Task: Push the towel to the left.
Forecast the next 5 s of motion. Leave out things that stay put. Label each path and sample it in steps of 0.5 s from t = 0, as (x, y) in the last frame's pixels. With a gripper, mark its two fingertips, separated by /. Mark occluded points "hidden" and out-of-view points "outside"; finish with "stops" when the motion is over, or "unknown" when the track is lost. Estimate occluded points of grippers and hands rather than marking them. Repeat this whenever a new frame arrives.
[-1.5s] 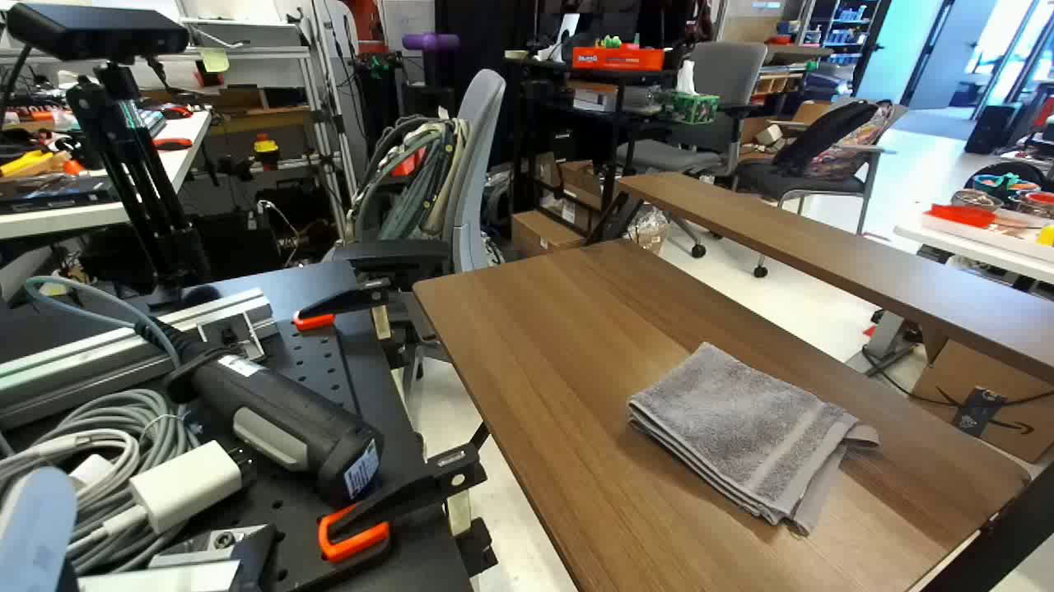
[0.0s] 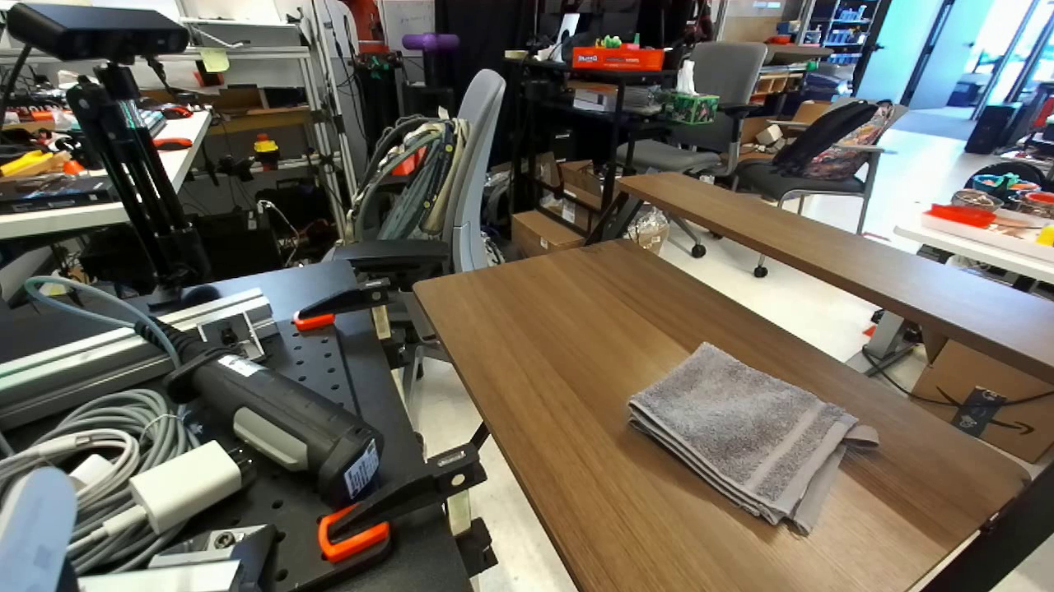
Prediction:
folded gray towel: (751, 433) (751, 433) (751, 433) (751, 433) (751, 433) (751, 433) (751, 433) (747, 430) (708, 396) (667, 364) (627, 332)
black two-finger gripper: outside outside outside (643, 106)/(610, 69) (703, 220)/(663, 174) (763, 334)/(715, 278) (790, 426)/(739, 362) (753, 447)/(708, 386) (716, 413)/(675, 362) (678, 374)/(636, 335) (639, 335)/(597, 309)

